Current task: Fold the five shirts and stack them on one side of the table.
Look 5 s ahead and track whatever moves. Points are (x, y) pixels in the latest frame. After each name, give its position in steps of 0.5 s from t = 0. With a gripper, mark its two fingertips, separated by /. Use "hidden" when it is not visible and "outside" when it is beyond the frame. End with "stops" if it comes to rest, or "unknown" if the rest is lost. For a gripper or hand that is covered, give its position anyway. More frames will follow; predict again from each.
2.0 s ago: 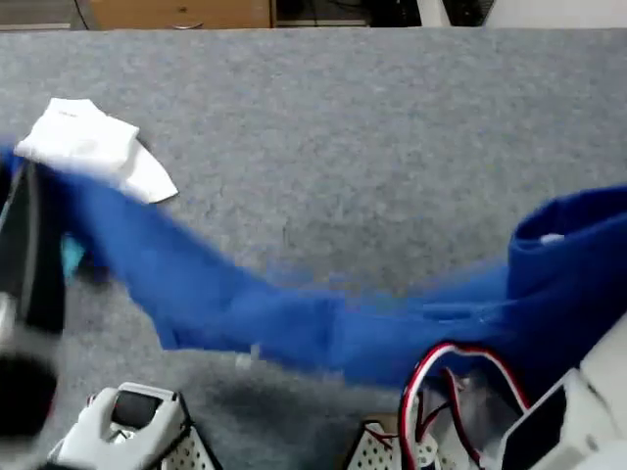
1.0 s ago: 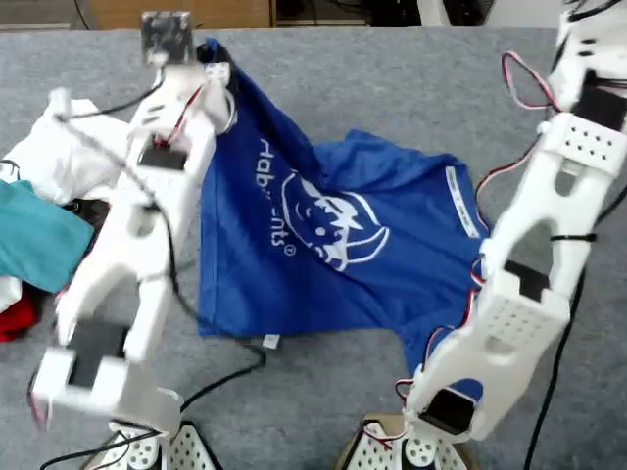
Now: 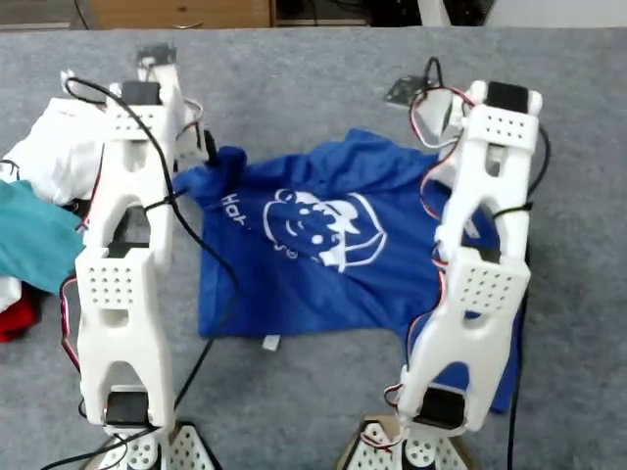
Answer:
blue printed T-shirt: (361, 250) (361, 250) (361, 250) (362, 250) (363, 251) (366, 256) (368, 260) (370, 265) (370, 268) stops
left gripper: (214, 165)/(176, 172) (206, 135)/(168, 145) (223, 206)/(188, 209) (239, 276)/(208, 272) (254, 330)/(224, 321) (260, 315)/(230, 310) (267, 300)/(235, 298) (249, 266)/(217, 270) (215, 220)/(182, 230) (191, 185)/(157, 201) (203, 196)/(170, 216)
right gripper: (449, 186)/(472, 171) (441, 204)/(465, 191) (467, 213)/(491, 200) (493, 223)/(516, 208) (510, 230)/(532, 215) (487, 228)/(511, 213) (465, 226)/(489, 211) (457, 212)/(482, 197) (459, 189)/(485, 175) (455, 169)/(482, 154) (426, 155)/(452, 143)

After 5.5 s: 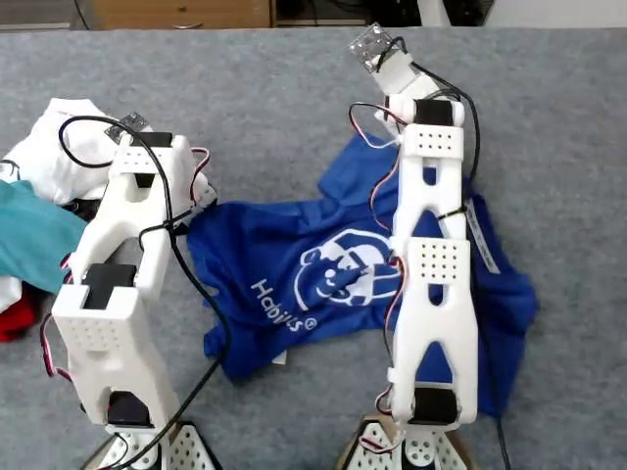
blue printed T-shirt: (370, 271) (370, 271) (370, 271) (370, 271) (370, 270) (372, 263) (377, 267) (380, 274) (380, 277) stops
left gripper: (215, 207)/(182, 231) (217, 206)/(182, 234) (218, 206)/(182, 235) (219, 205)/(182, 235) (219, 205)/(182, 235) (221, 201)/(184, 230) (227, 190)/(191, 215) (239, 189)/(207, 209) (258, 204)/(234, 214) (262, 188)/(230, 201) (255, 188)/(221, 205)
right gripper: (397, 142)/(421, 132) (375, 152)/(401, 144) (367, 160)/(387, 155) (366, 154)/(381, 150) (366, 145)/(377, 143) (385, 117)/(393, 115) (474, 146)/(482, 144) (531, 179)/(539, 177) (525, 187)/(533, 185) (519, 190)/(526, 188) (517, 189)/(525, 187)

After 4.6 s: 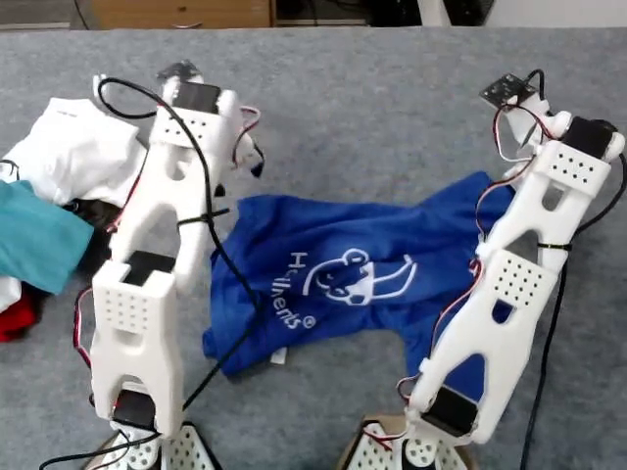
blue printed T-shirt: (380, 279) (380, 279) (380, 279) (380, 279) (377, 268) (381, 255) (391, 245) (402, 235) (385, 189) (358, 145) (361, 168)
left gripper: (258, 175)/(219, 193) (254, 191)/(221, 208) (259, 194)/(230, 211) (252, 194)/(238, 203) (248, 162)/(240, 166) (207, 144)/(198, 147) (141, 151)/(129, 152) (74, 159)/(61, 157) (172, 56)/(159, 47) (200, 32)/(190, 30) (205, 93)/(197, 95)
right gripper: (517, 189)/(525, 187) (517, 189)/(525, 187) (517, 189)/(525, 187) (517, 189)/(525, 187) (518, 168)/(526, 166) outside outside outside outside (501, 13)/(509, 11) (490, 48)/(497, 46)

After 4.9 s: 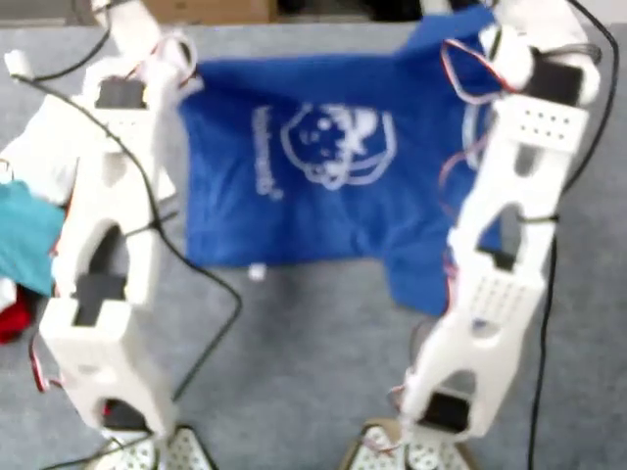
blue printed T-shirt: (361, 159) (363, 197) (367, 204) (367, 208) (364, 212) (361, 215) stops
left gripper: (198, 76)/(190, 78) (227, 154)/(219, 158) (231, 196)/(223, 200) (218, 186)/(210, 190) (209, 189)/(202, 193) (218, 218)/(210, 222) (214, 227)/(205, 231) (213, 225)/(190, 230) (193, 177)/(163, 191) (209, 176)/(176, 190) (212, 190)/(179, 203)
right gripper: (490, 34)/(498, 32) (497, 94)/(504, 91) (526, 120)/(534, 117) (521, 153)/(529, 150) (515, 195)/(523, 192) (514, 237)/(522, 234) (512, 261)/(520, 258) (510, 276)/(525, 268) (474, 255)/(499, 245) (450, 255)/(480, 246) (447, 273)/(477, 263)

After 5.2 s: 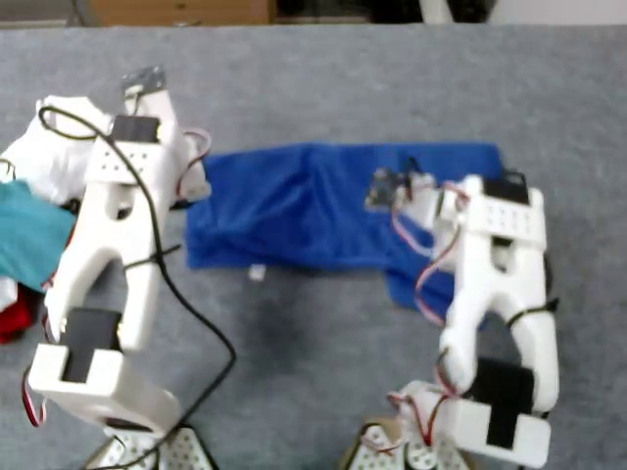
left gripper: (209, 193)/(176, 207) (209, 193)/(176, 207) (208, 194)/(176, 207) (207, 193)/(175, 206) (207, 170)/(178, 182) (208, 148)/(181, 159) (208, 109)/(178, 123) (238, 128)/(206, 140) (238, 176)/(206, 192) (227, 212)/(195, 229) (219, 226)/(187, 242)
right gripper: (447, 279)/(476, 269) (431, 274)/(460, 264) (423, 292)/(441, 286) (445, 267)/(454, 263) (451, 217)/(461, 214) (458, 167)/(467, 164) (468, 150)/(489, 147) (491, 176)/(516, 170) (479, 241)/(505, 232) (454, 287)/(483, 276) (436, 309)/(468, 296)

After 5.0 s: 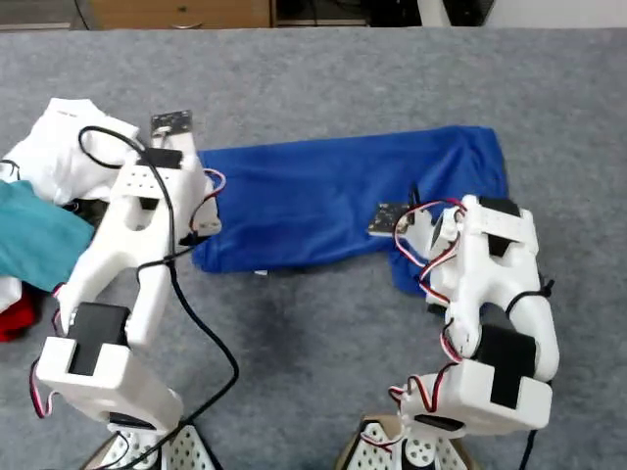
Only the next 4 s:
left gripper: (219, 226)/(187, 242) (199, 225)/(170, 244) (189, 221)/(161, 240) (171, 212)/(143, 235) (172, 217)/(143, 241) stops
right gripper: (436, 309)/(468, 296) (468, 276)/(495, 266) (459, 289)/(486, 279) (451, 298)/(479, 288) (453, 293)/(481, 283) (451, 291)/(477, 281) (451, 294)/(476, 284) (443, 295)/(468, 286) (440, 296)/(461, 287)

